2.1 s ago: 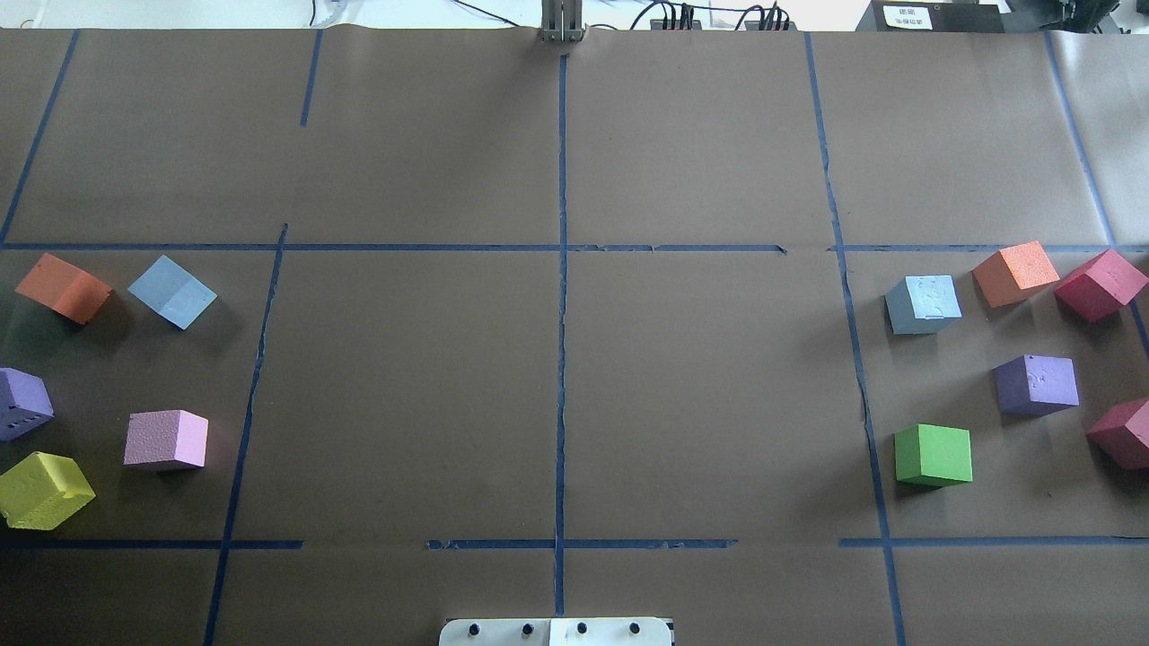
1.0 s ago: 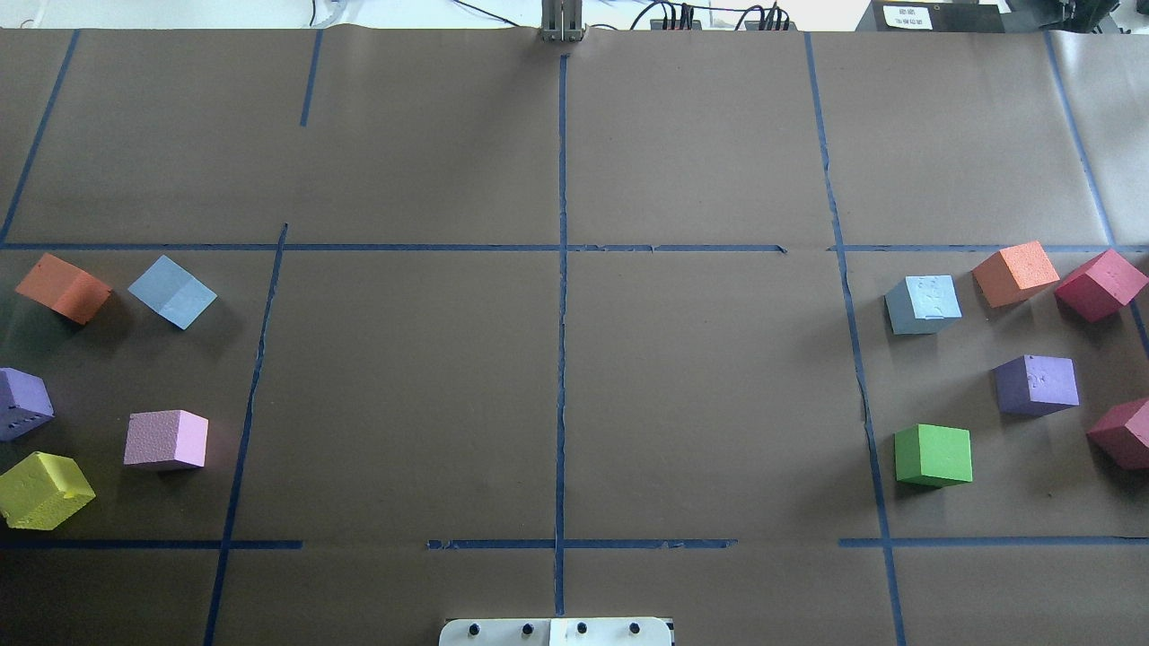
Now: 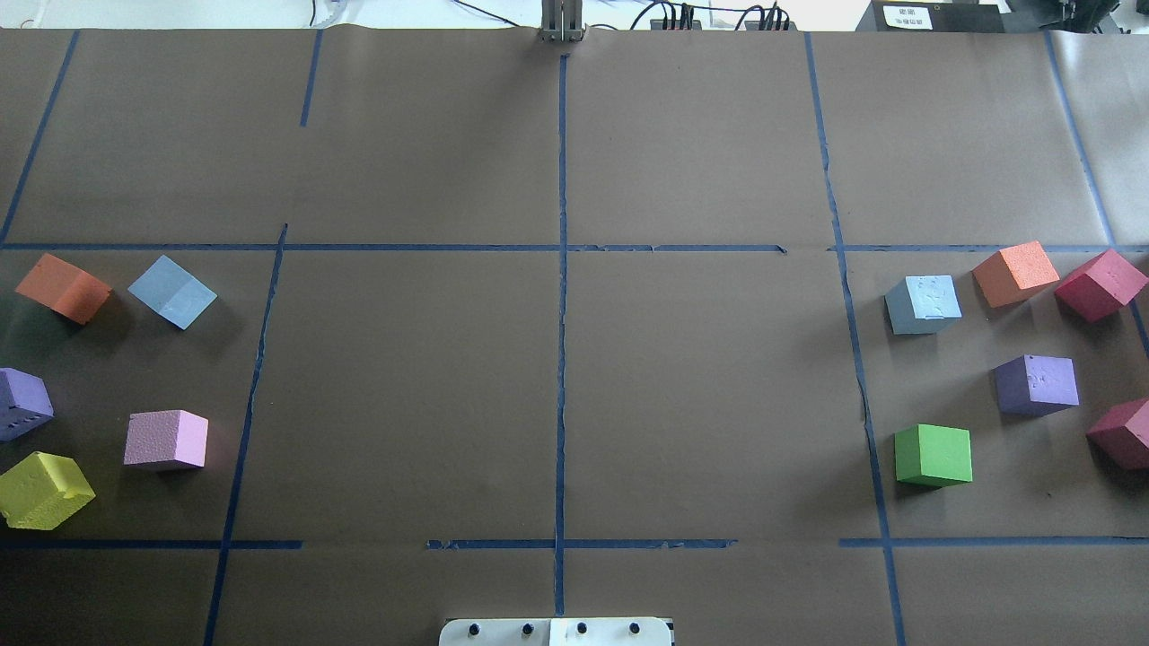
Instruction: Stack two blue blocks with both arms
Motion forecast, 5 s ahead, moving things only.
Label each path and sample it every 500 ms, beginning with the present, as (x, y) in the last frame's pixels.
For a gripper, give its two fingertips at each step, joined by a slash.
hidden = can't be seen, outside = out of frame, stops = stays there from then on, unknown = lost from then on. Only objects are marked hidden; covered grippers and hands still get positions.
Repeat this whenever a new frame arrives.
light blue block: (923, 303) (923, 303) (923, 303) (923, 303) (923, 303) (923, 303) (923, 303) (923, 303) (925, 297) (914, 272) (797, 261)
robot's right gripper: outside outside (1113, 195)/outside (978, 241)/(1044, 236) (936, 278)/(1002, 272) (917, 308)/(981, 299) (897, 314)/(960, 305) (889, 312)/(951, 303) (902, 311)/(947, 303) (900, 282)/(942, 276) (785, 258)/(830, 253)

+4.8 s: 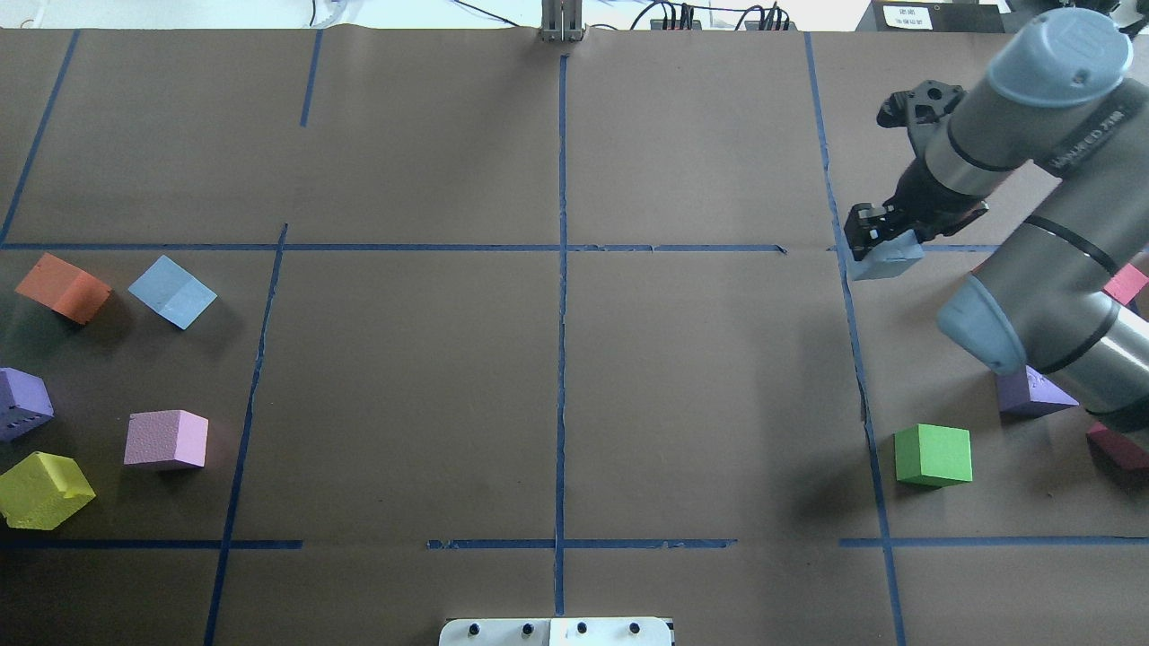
light blue block: (883, 248) (700, 278) (567, 312) (561, 316) (554, 320) stops
robot's left gripper: outside outside outside outside outside outside outside outside outside/(12, 259) (77, 253)/(131, 283) (121, 266)/(173, 294)
robot's right gripper: (856, 257)/(900, 251) (673, 282)/(718, 279) (551, 318)/(595, 315) (539, 325)/(580, 322) (536, 325)/(577, 323) (522, 321)/(587, 321) (522, 284)/(597, 287) (629, 240)/(714, 239) (844, 173)/(925, 154) (1038, 148)/(1113, 120) (1131, 151)/outside

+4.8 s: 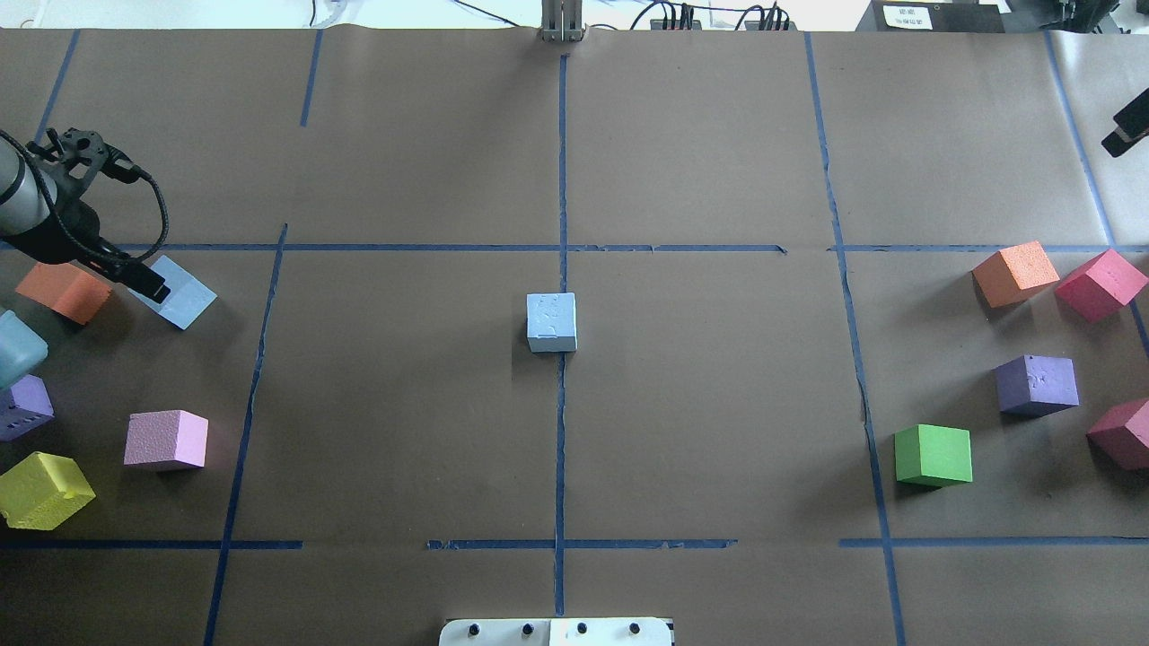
light blue block: (172, 291) (172, 291) (172, 291) (173, 291) (175, 289) (182, 256) (245, 229) (355, 239) (477, 275) (527, 288) (546, 288)
robot's left gripper: (111, 266)/(163, 295) (128, 264)/(180, 291) (144, 269)/(195, 296) (148, 282)/(198, 308) (163, 286)/(195, 302) (160, 254)/(193, 269) (221, 214)/(261, 225) (335, 234)/(376, 240) (456, 276)/(498, 280) (511, 294)/(552, 295) (530, 295)/(570, 292)
robot's right gripper: (1108, 149)/outside (1137, 150)/outside (1142, 148)/outside (1144, 146)/outside (1147, 144)/outside outside outside outside outside stops

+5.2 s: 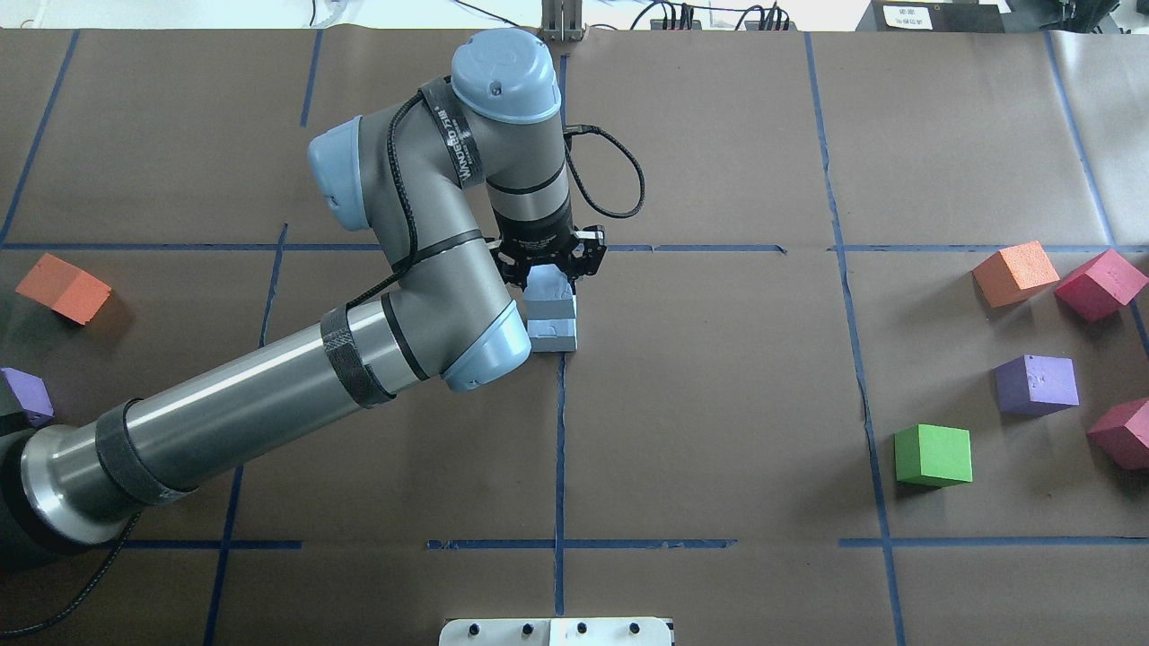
robot's left gripper: (531, 295)/(571, 291) (533, 302)/(571, 298) (534, 311)/(573, 307) (530, 313)/(569, 309) (530, 313)/(568, 310) (529, 313)/(571, 309) (514, 311)/(584, 305) (516, 305)/(588, 299) (471, 292)/(552, 284) (316, 277)/(400, 276) (97, 218)/(183, 232)

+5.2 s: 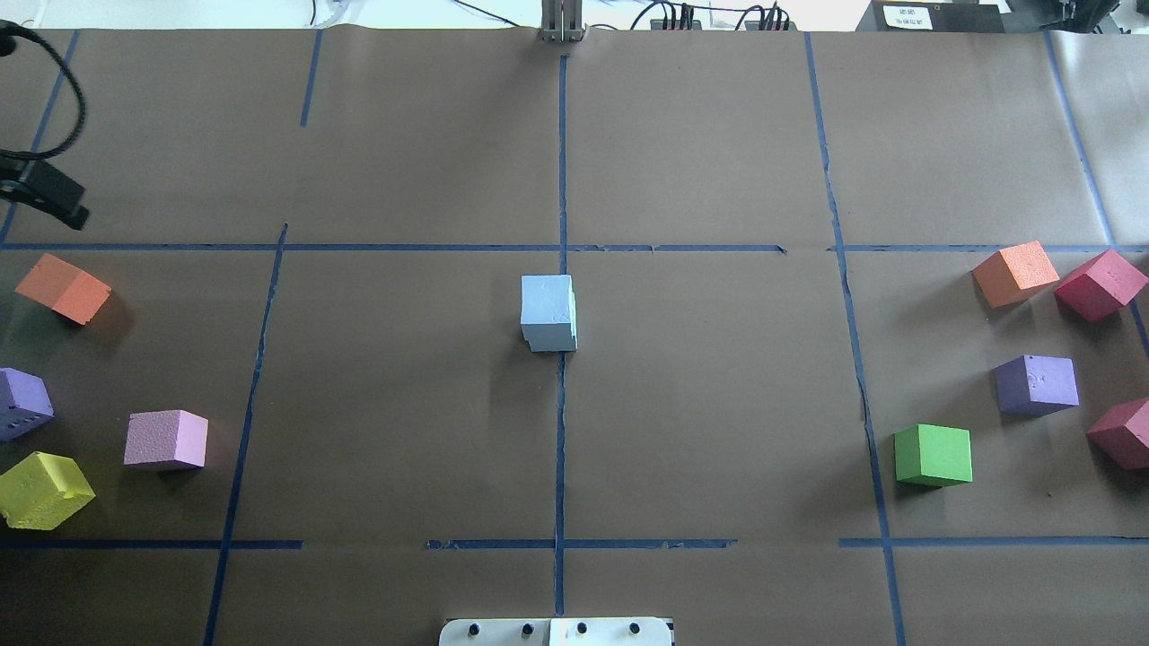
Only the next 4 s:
robot's left gripper: outside/(80, 220) outside outside outside outside stops

